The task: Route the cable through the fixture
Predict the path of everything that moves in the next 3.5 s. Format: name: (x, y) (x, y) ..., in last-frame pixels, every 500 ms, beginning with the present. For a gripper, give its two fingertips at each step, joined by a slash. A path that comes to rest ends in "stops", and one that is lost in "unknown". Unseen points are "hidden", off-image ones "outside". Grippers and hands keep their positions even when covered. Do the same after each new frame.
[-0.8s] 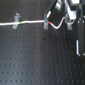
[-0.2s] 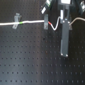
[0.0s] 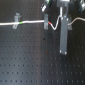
robot gripper: (63, 22)/(63, 20) (66, 15)/(66, 13) (67, 13)/(67, 12) (65, 15)/(65, 14) (64, 17)/(64, 15) (63, 19)/(64, 17) (63, 20)/(63, 19) (61, 20)/(61, 19)

